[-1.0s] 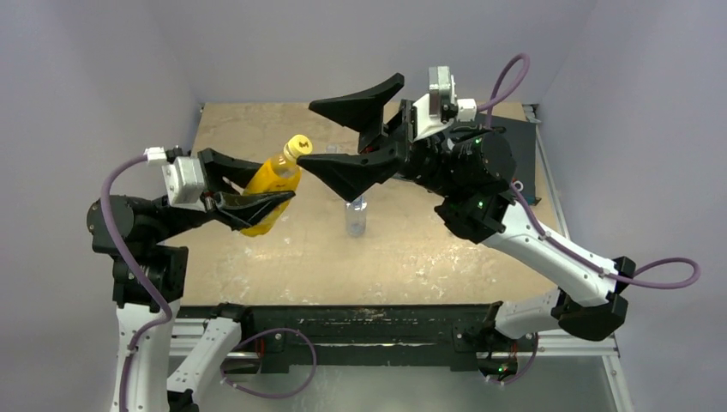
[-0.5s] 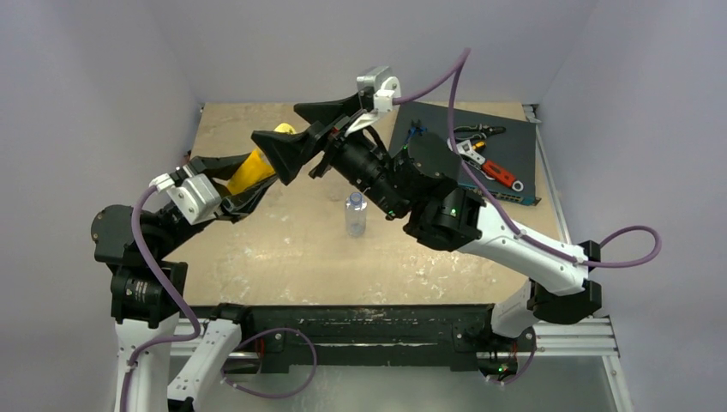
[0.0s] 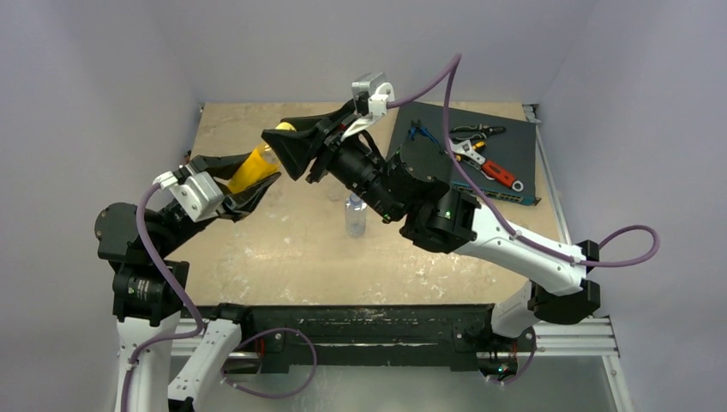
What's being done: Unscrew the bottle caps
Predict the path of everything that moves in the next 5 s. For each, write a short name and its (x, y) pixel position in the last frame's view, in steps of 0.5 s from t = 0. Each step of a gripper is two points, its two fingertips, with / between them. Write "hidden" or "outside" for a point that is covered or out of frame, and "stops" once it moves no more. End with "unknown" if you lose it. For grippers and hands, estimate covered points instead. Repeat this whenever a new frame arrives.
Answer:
yellow juice bottle: (256, 171) (267, 188) (275, 202) (279, 208) (279, 210) (279, 211) (280, 208) (286, 201) (294, 194) (368, 187) (396, 195)
yellow bottle cap: (285, 131) (296, 137) (363, 136) hidden hidden (418, 221) (418, 221) hidden hidden (418, 221) hidden
robot's left gripper: (265, 151)/(278, 168) (277, 163)/(287, 181) (293, 185)/(298, 205) (294, 191)/(299, 210) (294, 193)/(299, 212) (295, 195)/(299, 214) (297, 190)/(302, 208) (297, 189)/(302, 207) (293, 175)/(306, 221) (292, 182)/(306, 224) (287, 179)/(306, 214)
robot's right gripper: (265, 129)/(282, 118) (276, 135)/(285, 125) (358, 115)/(367, 106) (407, 190)/(416, 190) (416, 215)/(431, 218) (414, 190)/(435, 194) (358, 185)/(374, 156) (292, 188)/(304, 164) (306, 171)/(313, 160) (398, 140)/(411, 135) (394, 172)/(406, 169)

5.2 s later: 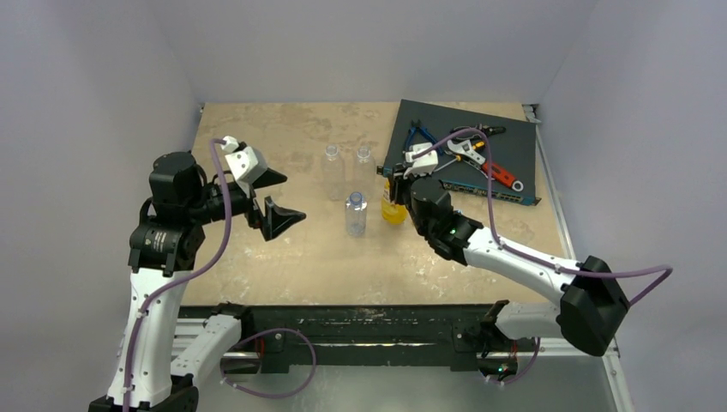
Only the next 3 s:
robot's left gripper: (286, 178)/(305, 213) (286, 175)/(305, 211) (285, 172)/(305, 207) (274, 157)/(302, 180) (263, 193)/(293, 205) (249, 201)/(279, 207) (246, 193)/(277, 197)
robot's right gripper: (392, 173)/(403, 171) (388, 179)/(401, 177) (383, 181)/(410, 177) (394, 148)/(432, 145) (470, 153)/(502, 167) (473, 173)/(505, 184) (471, 173)/(502, 182)

